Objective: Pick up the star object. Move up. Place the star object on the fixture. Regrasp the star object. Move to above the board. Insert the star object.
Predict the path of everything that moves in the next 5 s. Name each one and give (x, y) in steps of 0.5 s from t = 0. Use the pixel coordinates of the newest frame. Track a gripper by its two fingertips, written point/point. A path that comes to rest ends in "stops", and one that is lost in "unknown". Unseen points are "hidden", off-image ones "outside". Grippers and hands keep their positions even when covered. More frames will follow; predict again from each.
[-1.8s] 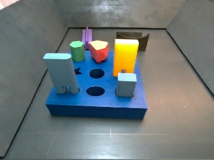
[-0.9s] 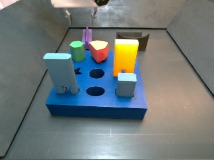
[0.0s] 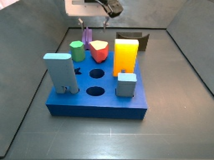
purple star peg: (87, 38) (87, 38) (87, 38) (86, 38) (86, 38) (86, 38) (85, 32) (85, 25) (84, 16) (82, 7) (83, 1)
gripper: (104, 32)/(85, 32) (99, 39)/(81, 38) (96, 44)/(78, 42) (90, 43)/(82, 43) (91, 43)/(83, 43) (91, 45)/(82, 44) (90, 38)/(82, 37) (90, 31)/(81, 30) (90, 22)/(80, 22) (89, 12)/(79, 12) (89, 2)/(79, 2)

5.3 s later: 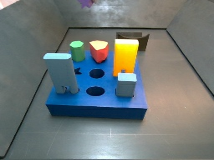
purple star peg: (87, 1) (95, 2) (104, 3) (112, 1) (118, 1) (122, 2) (127, 2) (131, 2) (132, 6) (131, 19) (133, 28)
gripper: (95, 3)/(85, 3) (103, 4)/(93, 5) (112, 6)/(101, 6) (119, 4)/(108, 5) (124, 4)/(113, 5) (129, 4)/(118, 4) (135, 4)/(124, 4) (139, 4)/(128, 4) (139, 10)/(128, 10) (136, 25)/(127, 25) (139, 32)/(129, 31)

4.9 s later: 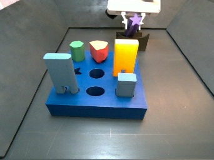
purple star peg: (133, 27) (135, 31) stops
gripper: (138, 32)/(129, 31) (145, 32)/(125, 31) (149, 19)/(127, 19) (152, 3)/(128, 3) outside outside outside outside outside outside outside

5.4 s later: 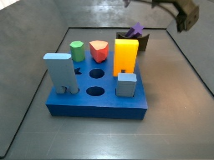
purple star peg: (135, 31) (135, 31) (134, 30) (132, 23) (130, 9) (129, 2) hidden (115, 1) (105, 4) (98, 7) (90, 10)
gripper: (151, 8)/(127, 7) (148, 23)/(126, 23) (142, 33)/(129, 33) (139, 24)/(129, 24) (138, 6)/(128, 6) outside outside outside outside outside outside

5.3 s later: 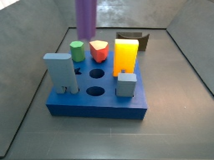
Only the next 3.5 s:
purple star peg: (86, 12) (81, 23) (76, 34) (73, 42) (71, 44) (71, 45) (69, 46) (76, 56)
blue board with holes: (98, 85) (98, 85) (98, 85) (98, 85) (98, 85) (98, 85) (98, 85) (103, 86)
gripper: outside (79, 7)/(61, 2) (78, 19)/(64, 14) (81, 31)/(69, 27) (78, 33)/(67, 28) (78, 36)/(68, 30) (76, 37)/(65, 31) (83, 48)/(72, 44)

